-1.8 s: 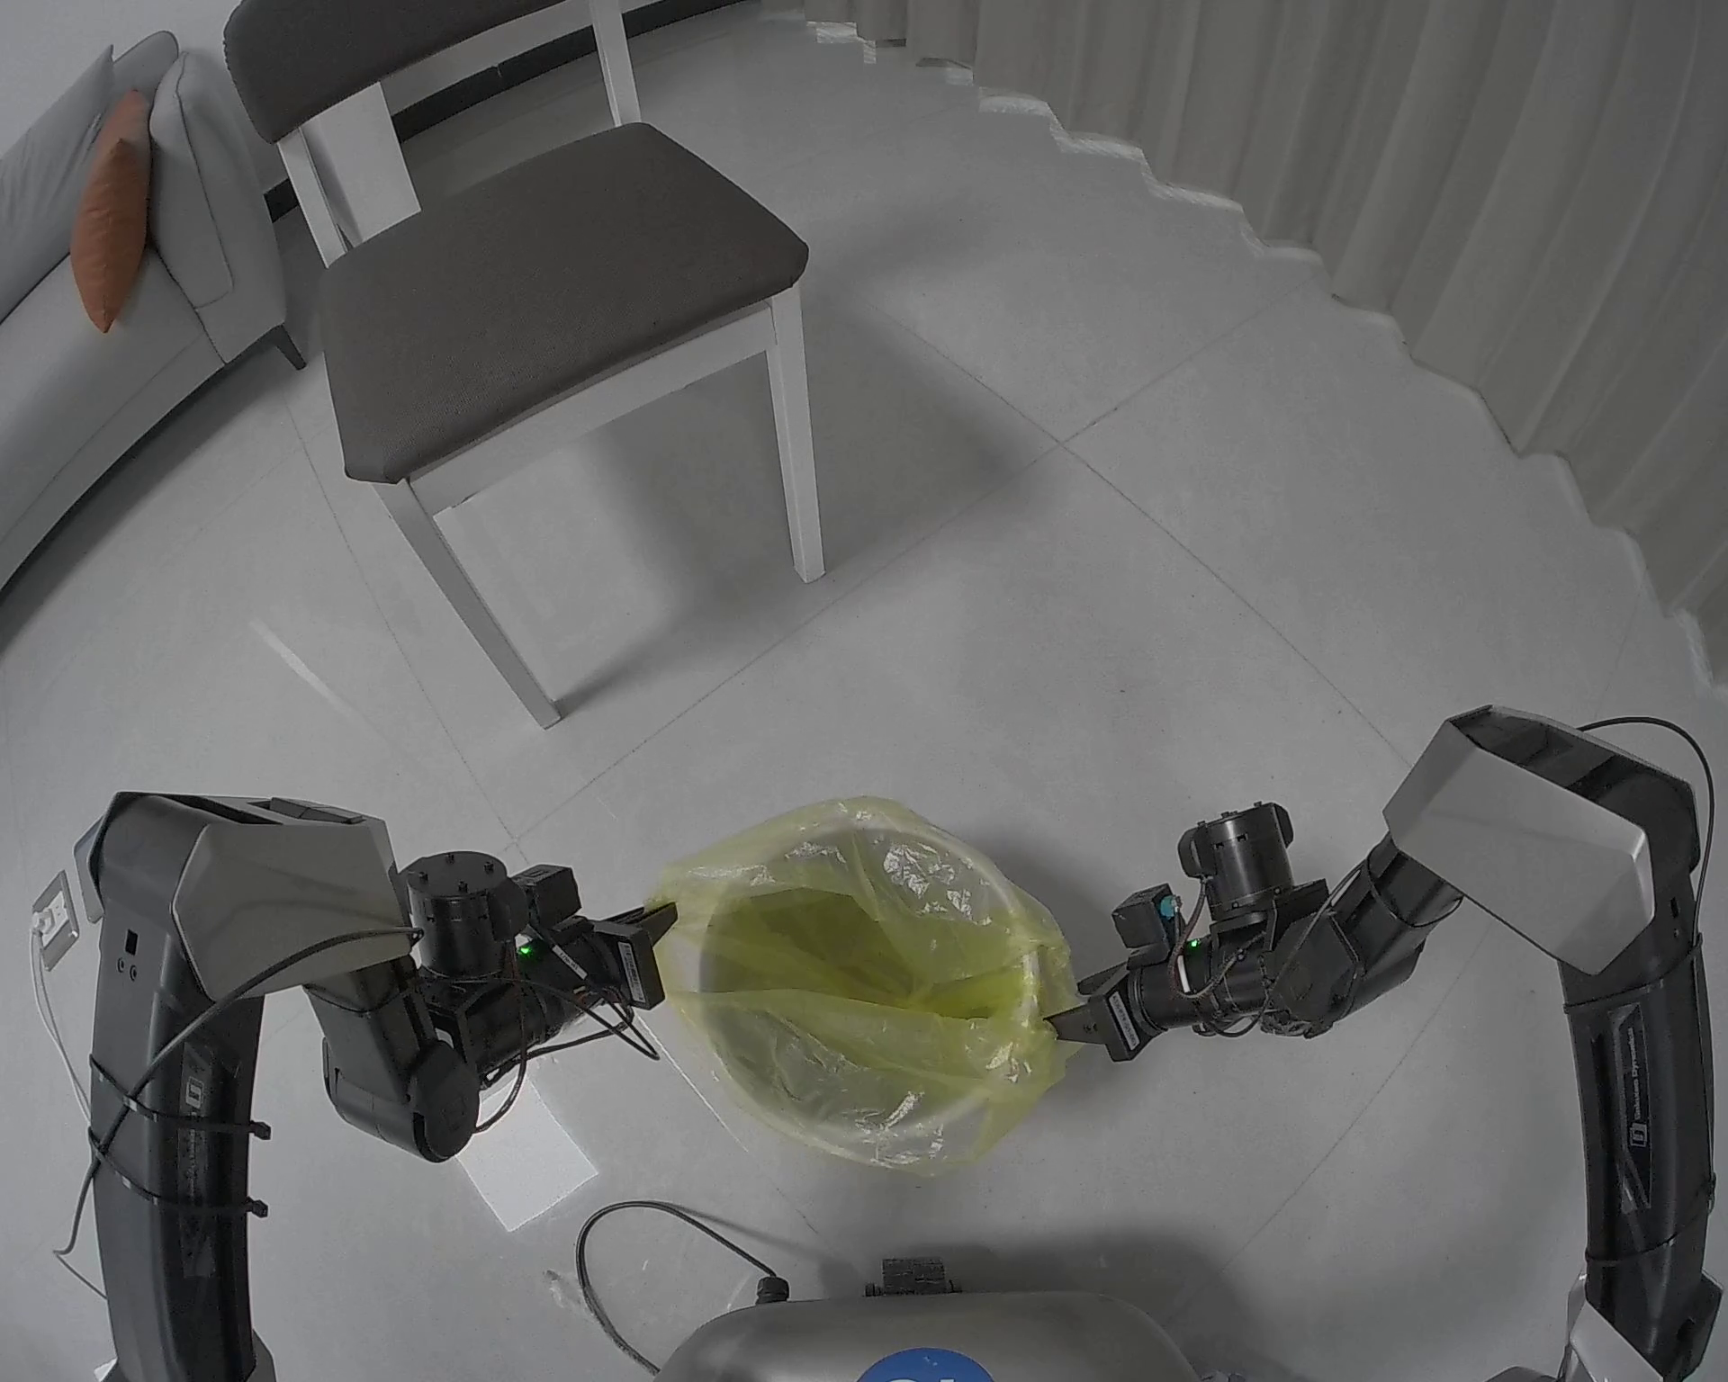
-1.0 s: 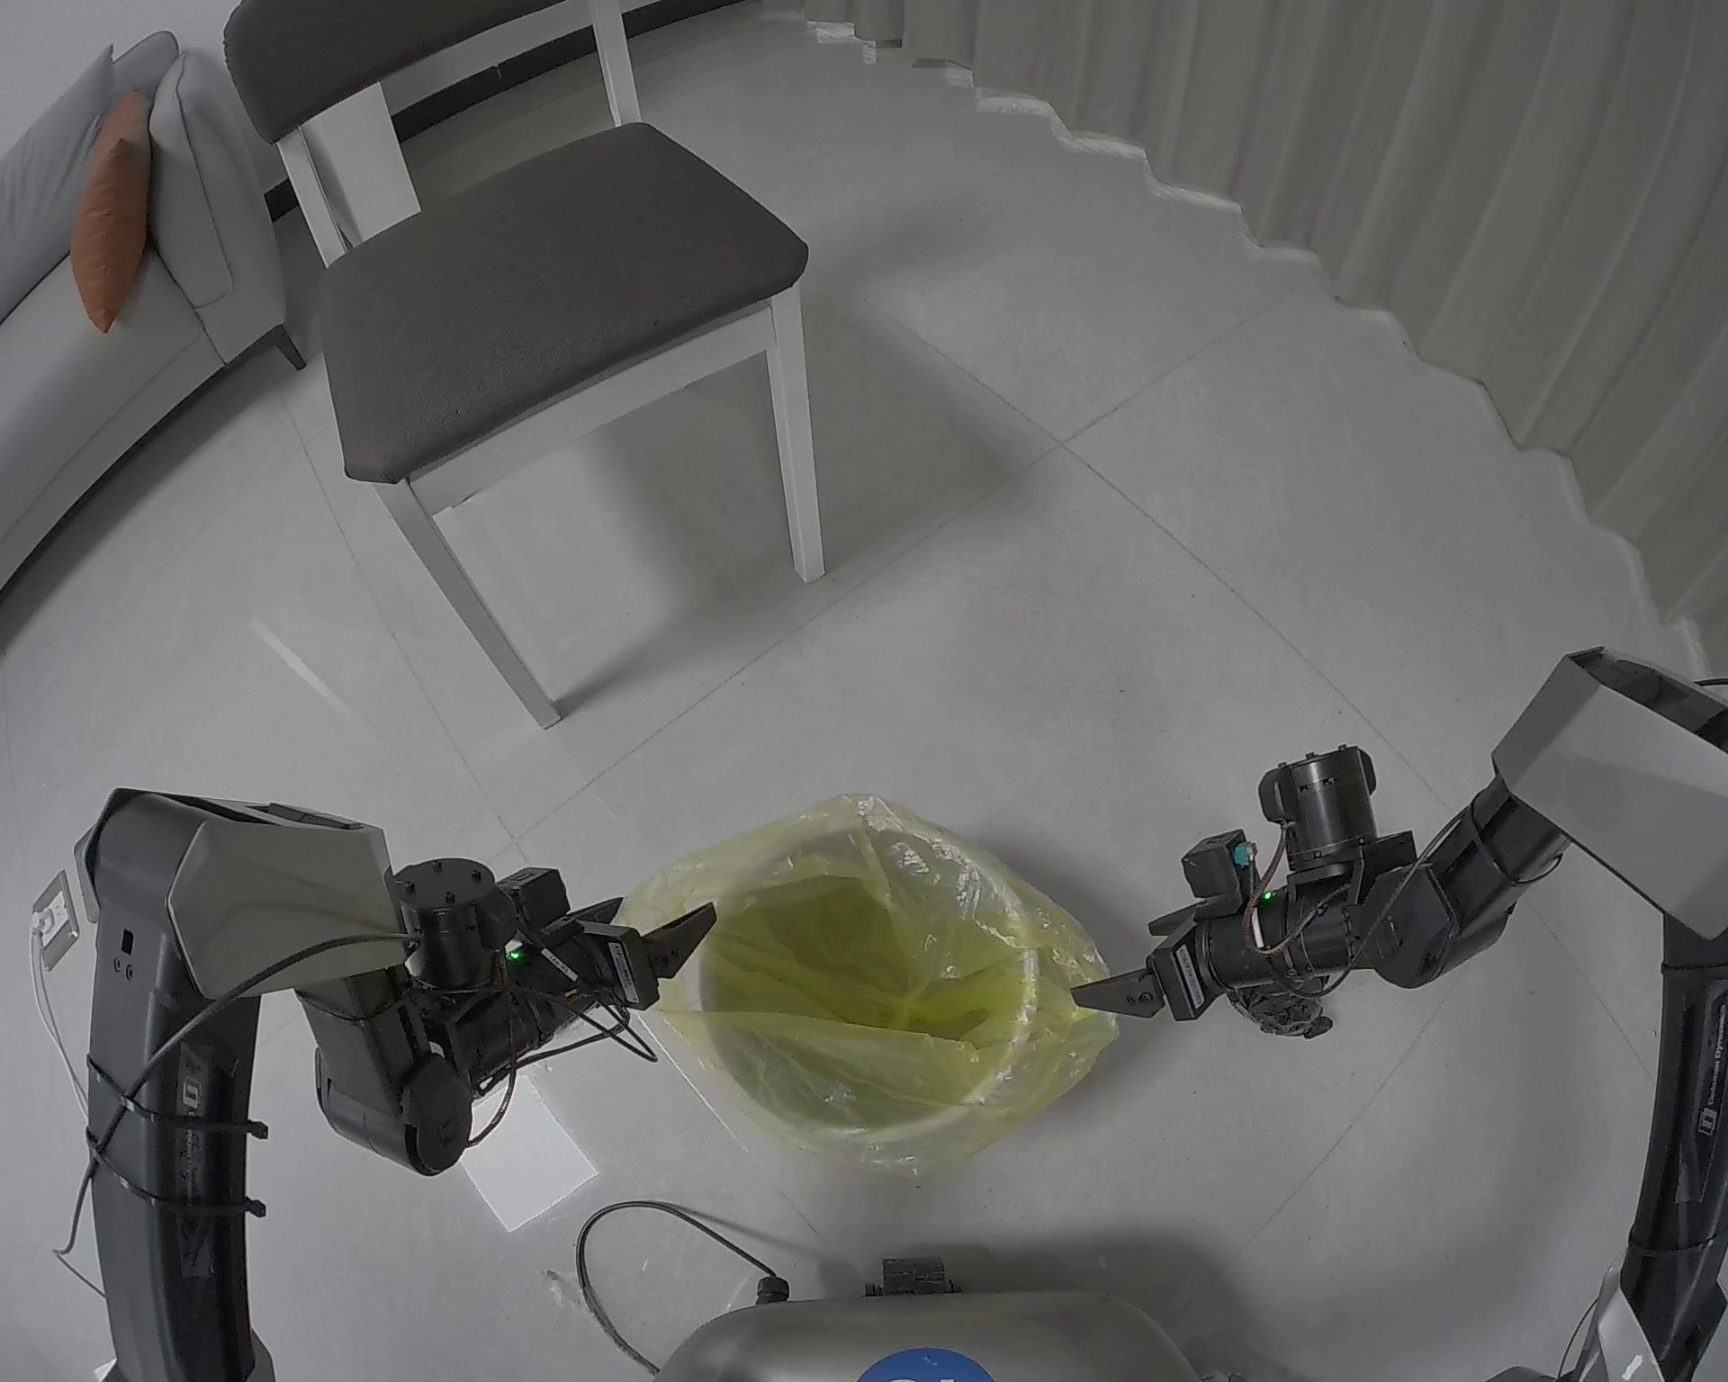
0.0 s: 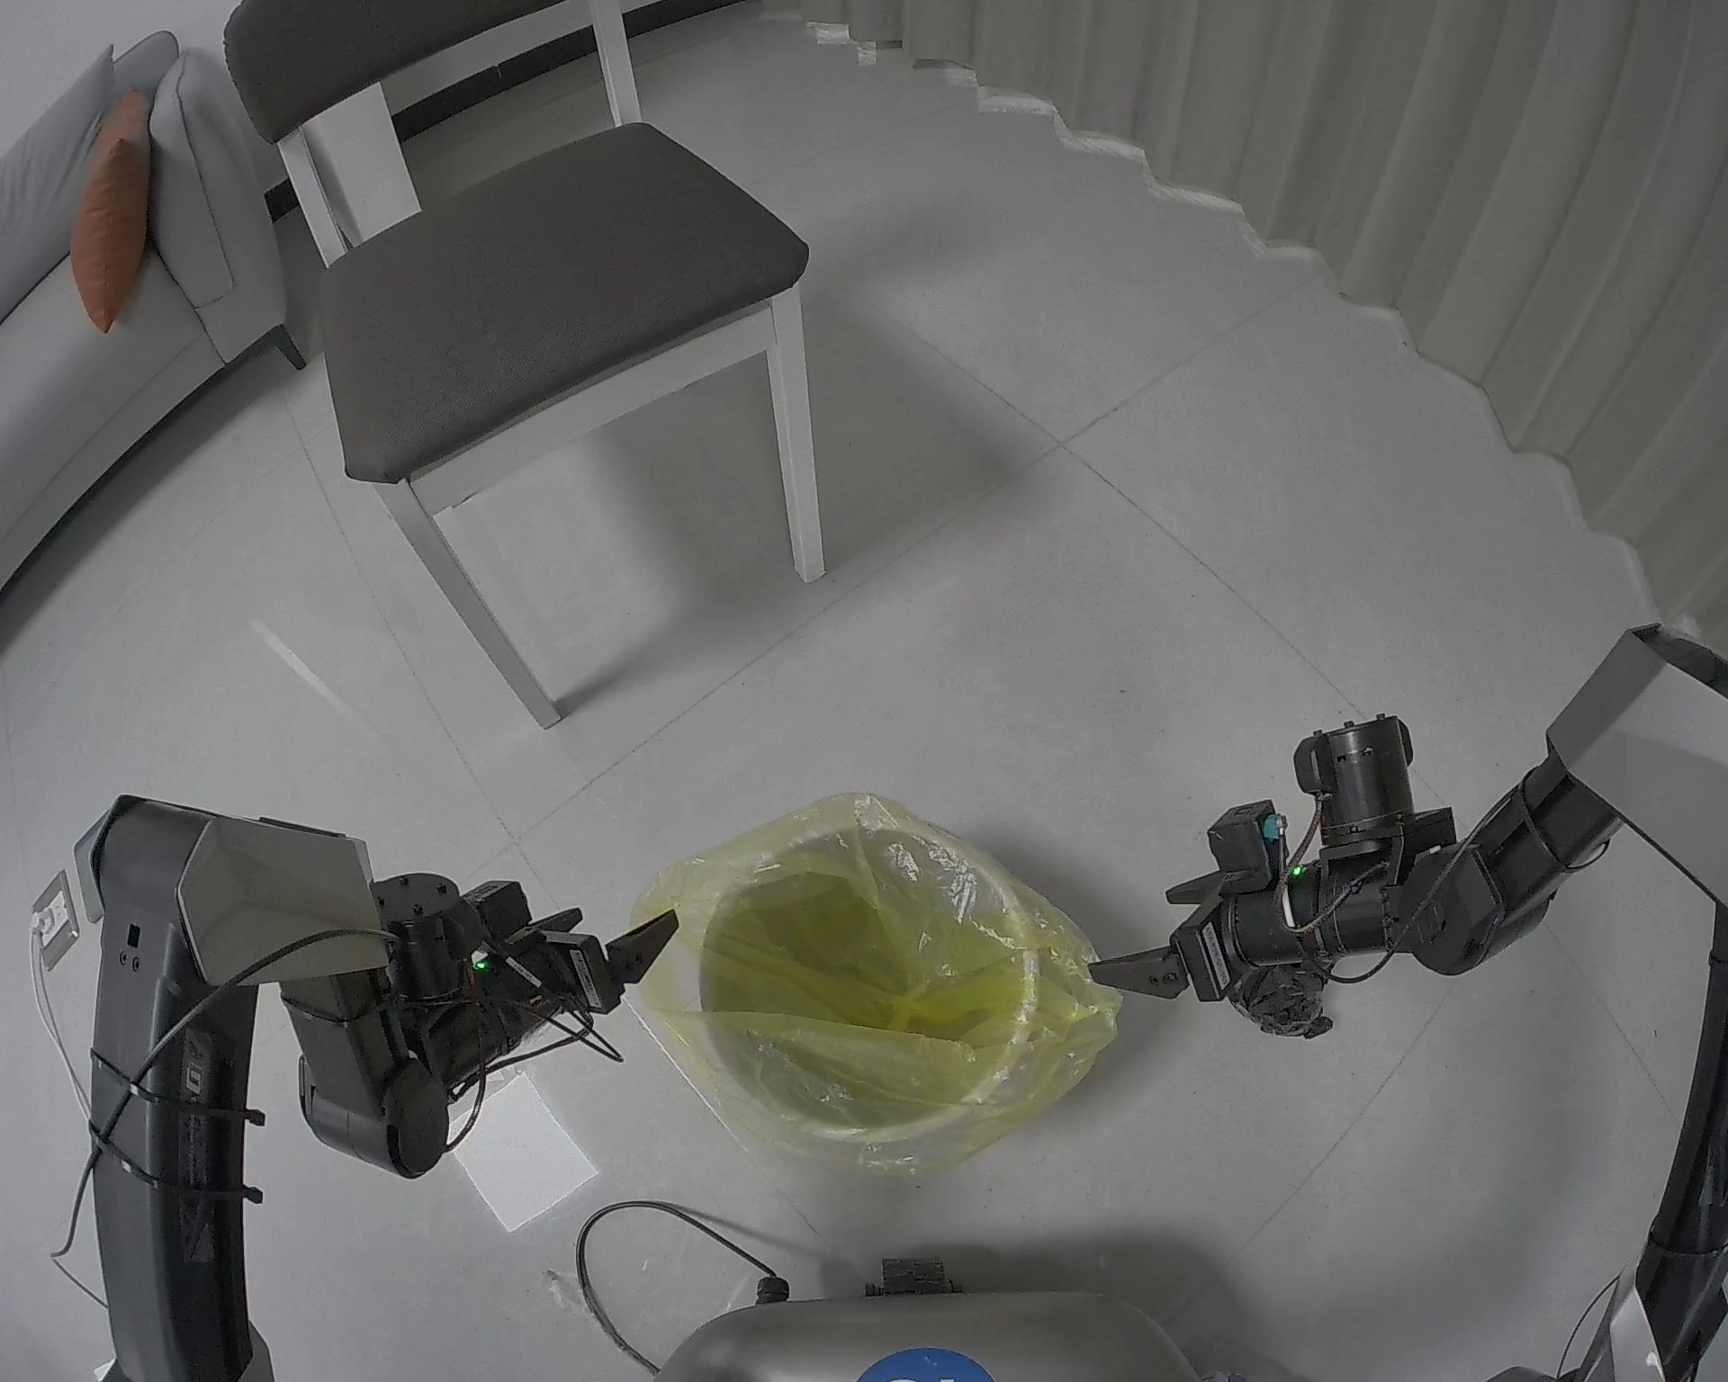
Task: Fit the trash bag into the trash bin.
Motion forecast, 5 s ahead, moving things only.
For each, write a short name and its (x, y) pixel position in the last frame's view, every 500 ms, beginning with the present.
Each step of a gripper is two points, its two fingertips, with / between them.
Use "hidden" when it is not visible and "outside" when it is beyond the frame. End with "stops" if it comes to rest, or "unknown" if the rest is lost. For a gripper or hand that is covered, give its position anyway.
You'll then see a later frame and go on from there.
robot's left gripper: (585, 919)/(678, 925) (609, 898)/(699, 906) (618, 915)/(710, 924) (549, 925)/(641, 931) (508, 850)/(602, 862) (440, 790)/(536, 817) (422, 813)/(519, 855) (420, 823)/(515, 871) (426, 828)/(521, 877) (435, 839)/(530, 886) (437, 841)/(532, 887)
robot's right gripper: (1104, 953)/(1179, 888) (1102, 954)/(1176, 883) (1091, 943)/(1166, 867) (1056, 971)/(1129, 878) (923, 1035)/(991, 919) (865, 1075)/(929, 968) (849, 1090)/(900, 1005) (848, 1140)/(851, 1134) (840, 1161)/(843, 1156) (823, 1219)/(875, 1114) (876, 1175)/(934, 1057)

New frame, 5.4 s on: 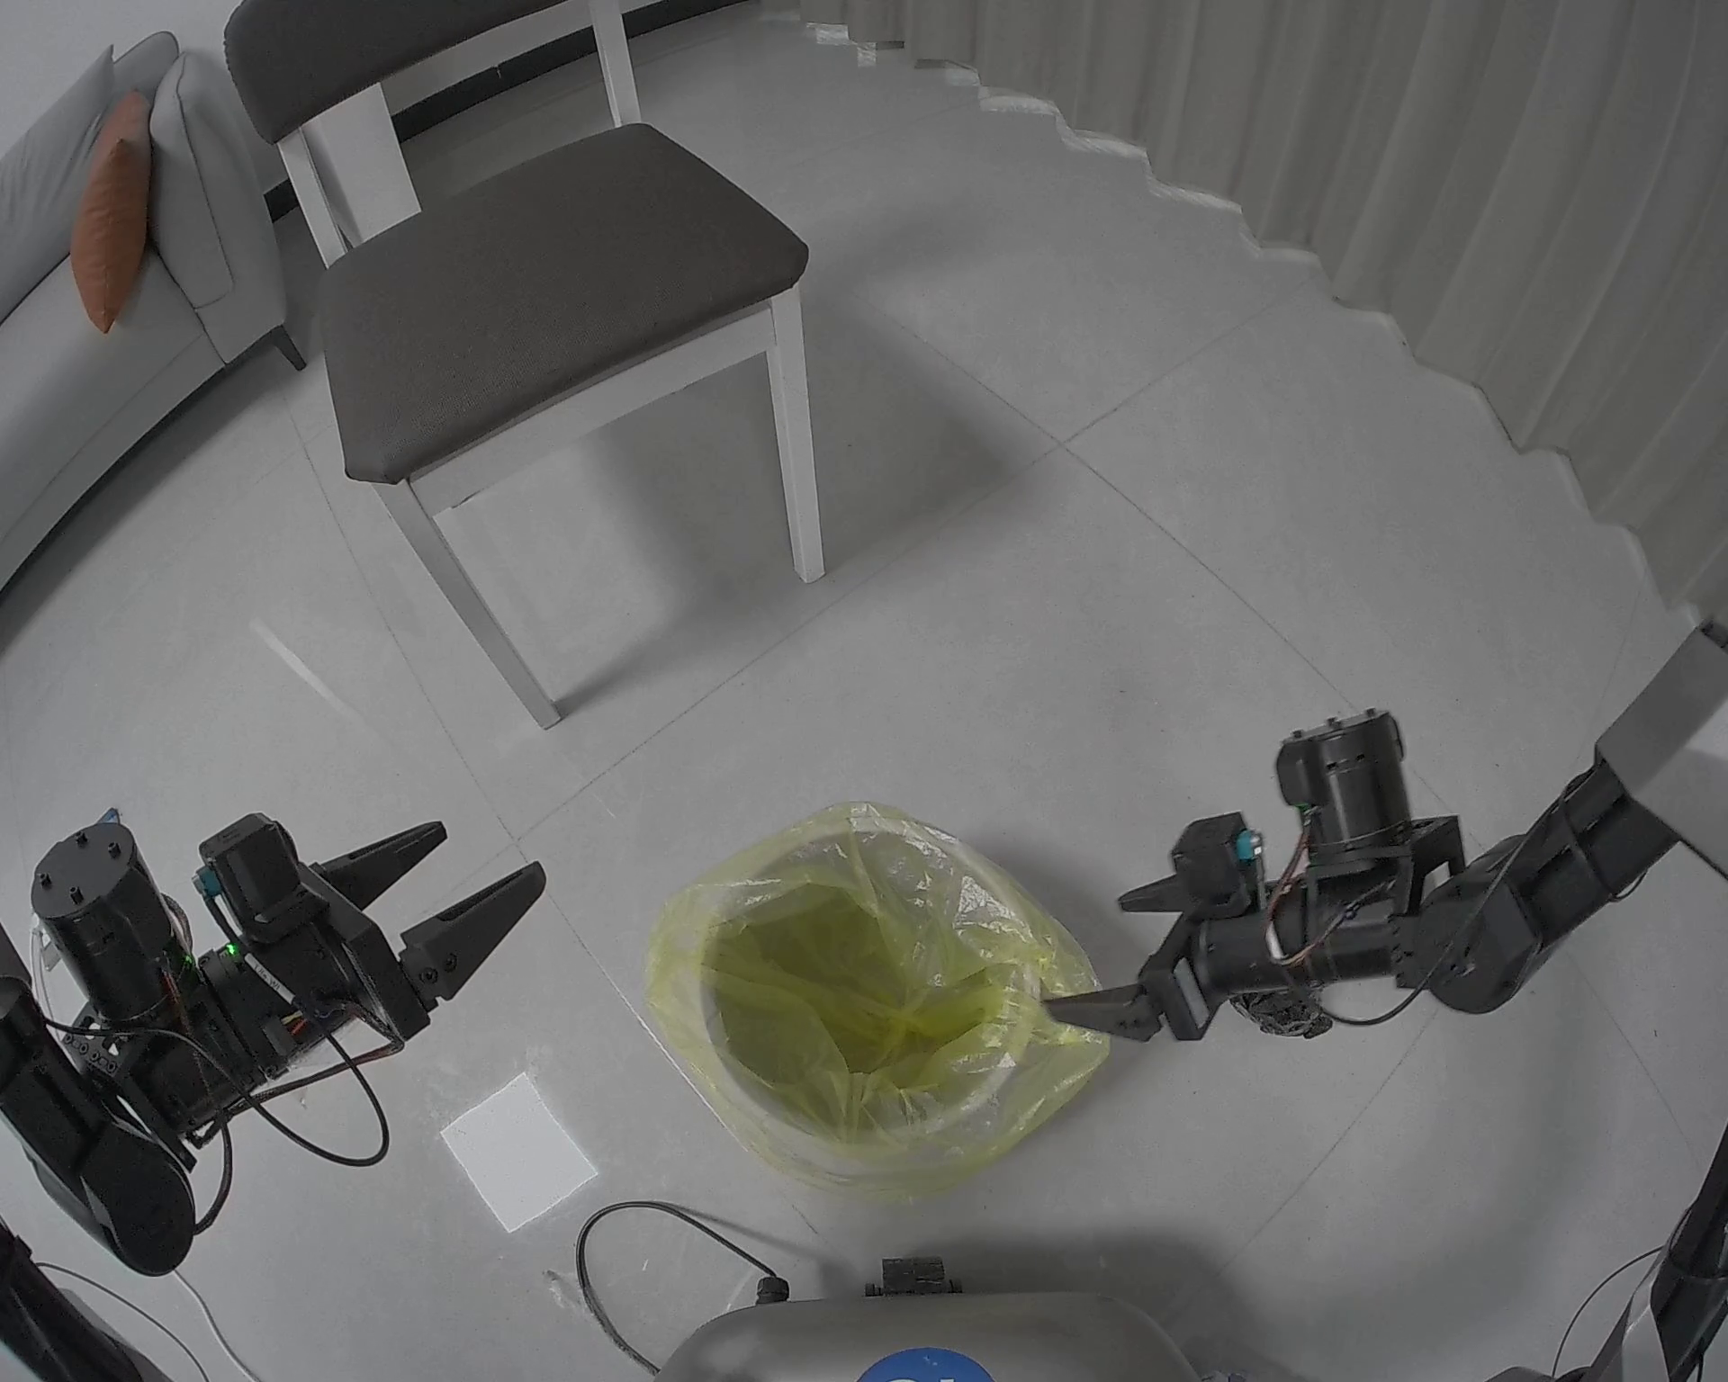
crumpled black plastic bundle: (1283, 982) (1283, 982) (1283, 982) (1280, 980) (1271, 958) (1163, 789) (982, 858) (896, 972) (876, 997) (881, 1013) (885, 1029)
robot's left gripper: (442, 844)/(537, 893) (484, 860)/(581, 918) (497, 859)/(598, 921) (513, 845)/(621, 913) (517, 848)/(626, 917) (515, 853)/(625, 916) (534, 862)/(648, 916) (534, 867)/(649, 923) (530, 872)/(647, 931) stops
robot's right gripper: (1053, 990)/(1127, 896) (1279, 962)/(1349, 888) (1291, 976)/(1358, 916) (1291, 959)/(1322, 932) (1310, 932)/(1314, 929) (1244, 735)/(1248, 729) (1059, 801)/(1063, 791) (921, 924)/(924, 914) (898, 951)/(901, 943) (900, 995)/(903, 988) (900, 1000)/(903, 993)

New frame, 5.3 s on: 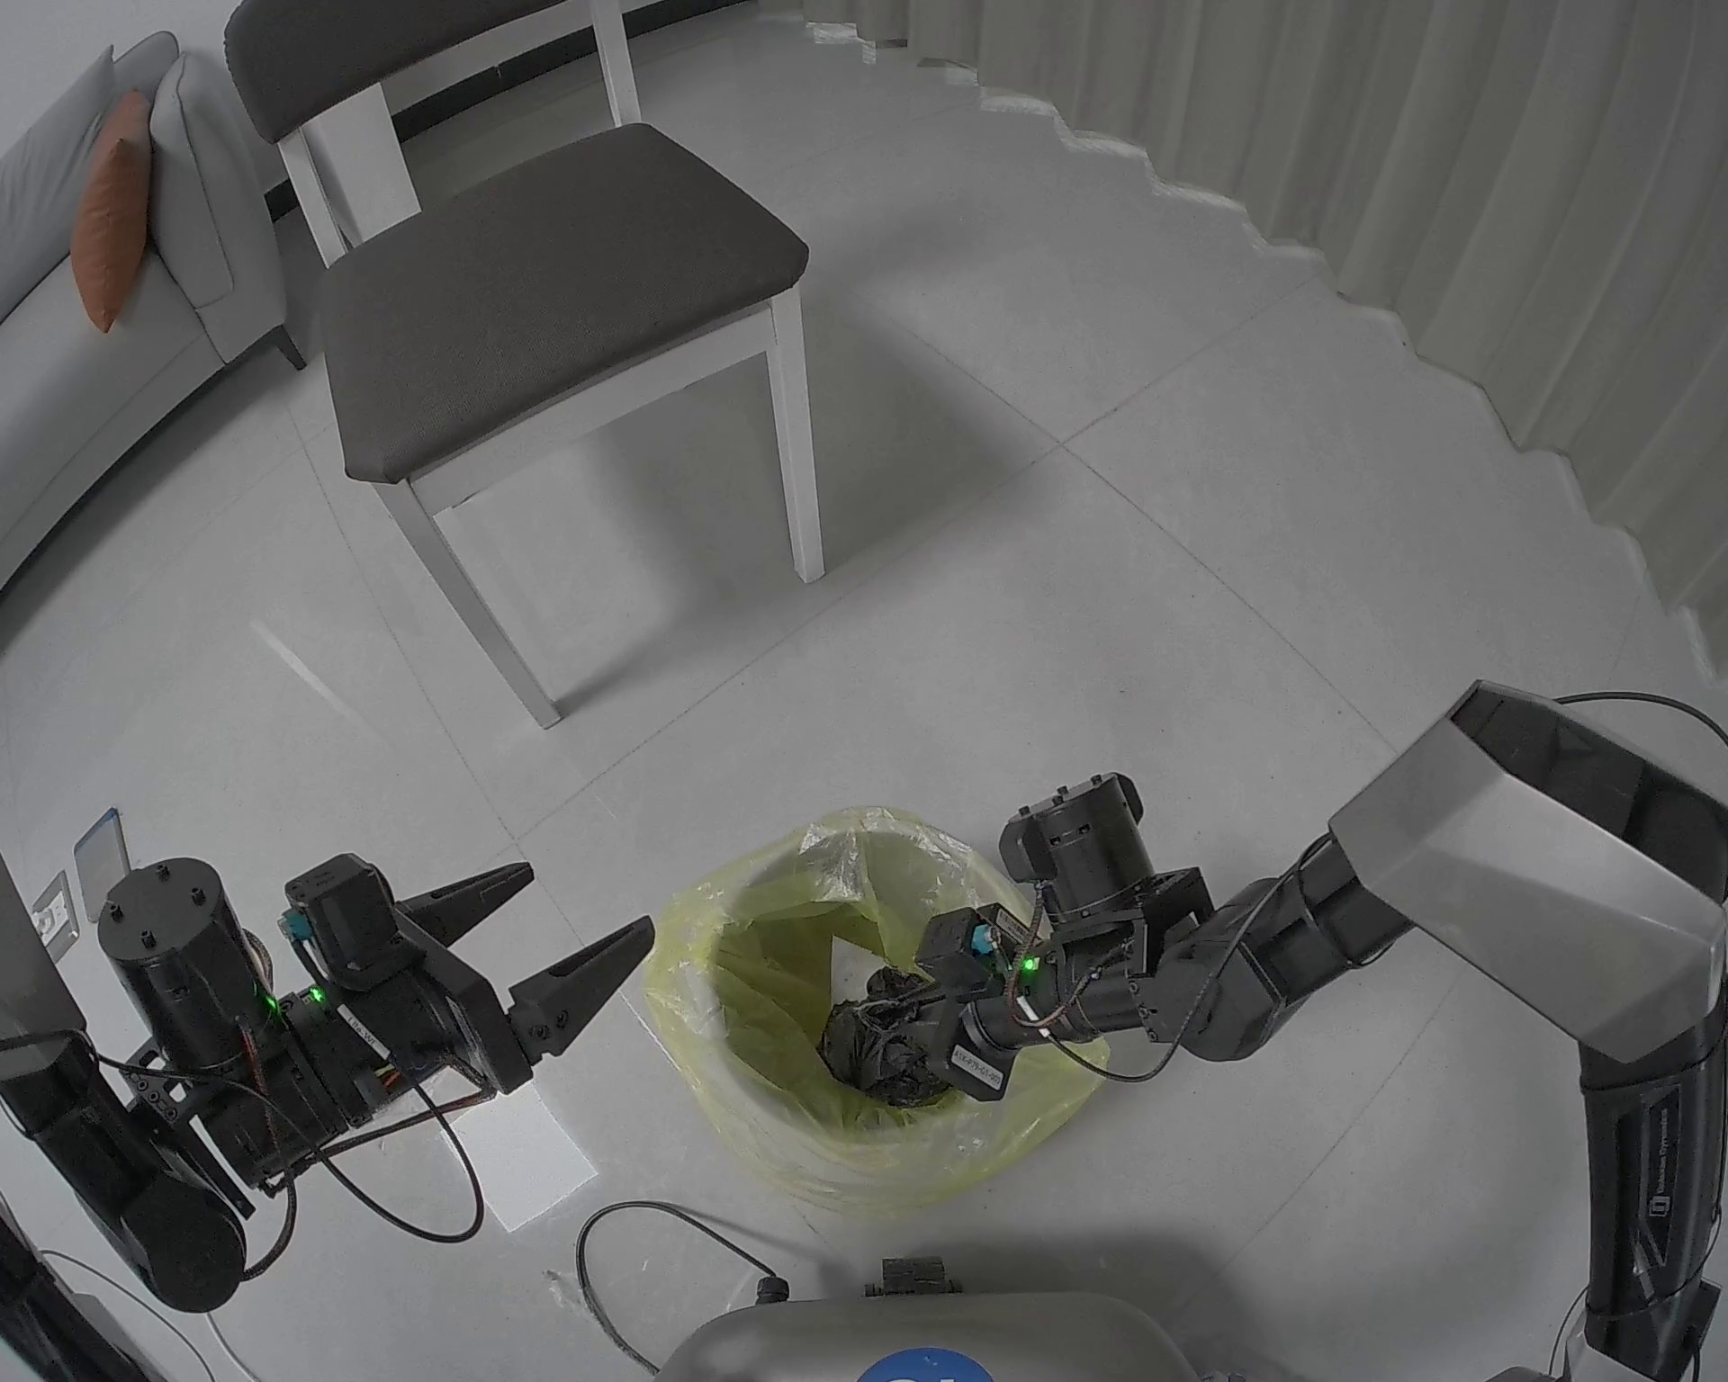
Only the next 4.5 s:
crumpled black plastic bundle: (888, 1039) (869, 1040) (853, 1050) stops
robot's left gripper: (531, 886)/(647, 949) (540, 888)/(657, 954) (527, 895)/(643, 959) (471, 856)/(594, 907) (301, 802)/(428, 871) (162, 964)/(282, 1069) (82, 1111)/(211, 1206) (111, 1167)/(236, 1239) (96, 1166)/(221, 1236) (95, 1165)/(219, 1235)
robot's right gripper: (899, 1002)/(901, 996) (865, 1054)/(907, 957) (874, 1041)/(925, 923) (1026, 847)/(1111, 717) (1438, 595)/(1550, 549) outside (1665, 1114)/outside (1659, 1122)/outside (1605, 1192)/(1708, 1079) (1657, 1123)/outside

